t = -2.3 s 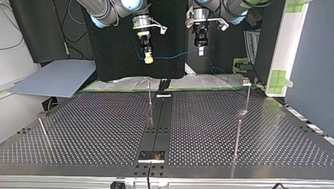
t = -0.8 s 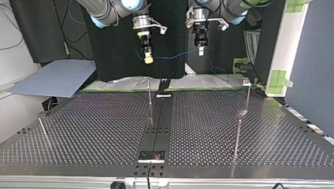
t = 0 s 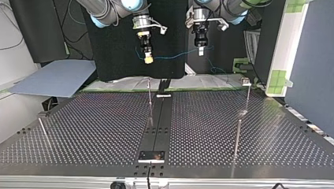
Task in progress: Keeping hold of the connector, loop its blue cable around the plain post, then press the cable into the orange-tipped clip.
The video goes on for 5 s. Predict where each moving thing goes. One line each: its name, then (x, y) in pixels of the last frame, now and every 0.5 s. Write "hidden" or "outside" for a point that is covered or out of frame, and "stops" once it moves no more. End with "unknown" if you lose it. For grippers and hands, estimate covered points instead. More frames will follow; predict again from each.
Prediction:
blue cable with connector: (192, 51) (192, 51) (192, 51) (192, 49) (192, 48) (192, 48) (192, 47) (194, 53) (195, 63) (199, 73) (204, 84)
robot's left gripper: (201, 55) (201, 55) (201, 55) (203, 53) (203, 53) (203, 53) (203, 51) (206, 56) (211, 66) (220, 77) (234, 85)
robot's right gripper: (149, 60) (149, 60) (149, 60) (148, 56) (148, 55) (148, 55) (148, 56) (150, 60) (146, 76) (146, 88) (148, 91)

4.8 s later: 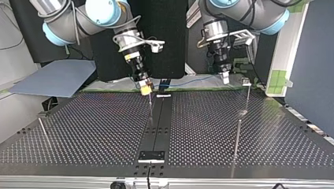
blue cable with connector: (201, 79) (207, 90) (212, 100) (216, 109) (219, 118) (223, 125) (224, 125) (225, 125) (224, 129) stops
robot's left gripper: (226, 82) (243, 93) (257, 109) (278, 132) (277, 142) (278, 147) (288, 151) (279, 152) (273, 152) (259, 145) (257, 141)
robot's right gripper: (148, 90) (149, 95) (150, 102) (150, 110) (154, 117) (156, 121) (157, 123) (160, 124) (155, 127) (158, 123) (167, 111)

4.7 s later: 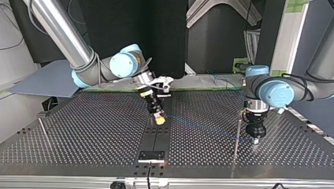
blue cable with connector: (221, 132) (222, 128) (221, 126) (220, 121) (218, 115) (214, 114) (211, 114) (208, 114) (205, 114) stops
robot's left gripper: (257, 143) (256, 138) (254, 136) (254, 136) (254, 136) (254, 136) (254, 136) (255, 136) (256, 136) stops
robot's right gripper: (162, 118) (168, 109) (169, 104) (169, 93) (168, 82) (162, 72) (155, 66) (148, 59) (141, 58) (137, 53) (133, 56)

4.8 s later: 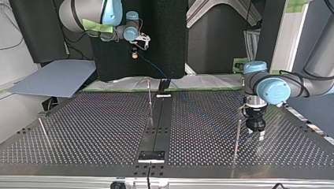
robot's left gripper: (257, 136) (258, 136) (258, 136) (258, 136) (256, 132) (251, 131) (253, 131) (251, 128) (255, 130) (254, 133) (264, 136)
robot's right gripper: (136, 54) (131, 58) (125, 61) (123, 60) (119, 60) stops

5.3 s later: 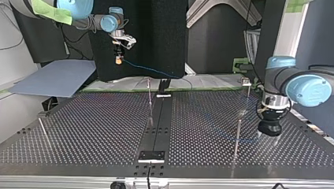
robot's left gripper: (269, 141) (257, 132) (251, 122) (252, 113) (263, 111) (262, 118) (260, 125) (256, 126) (252, 125) (252, 125) (242, 124)

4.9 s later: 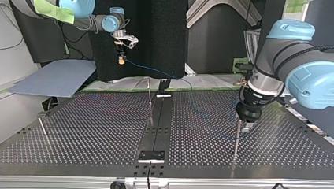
robot's left gripper: (244, 124) (240, 123) (237, 123) (234, 122) (222, 125) (219, 127) (224, 129) (222, 128) (229, 131) (229, 134) (228, 138)

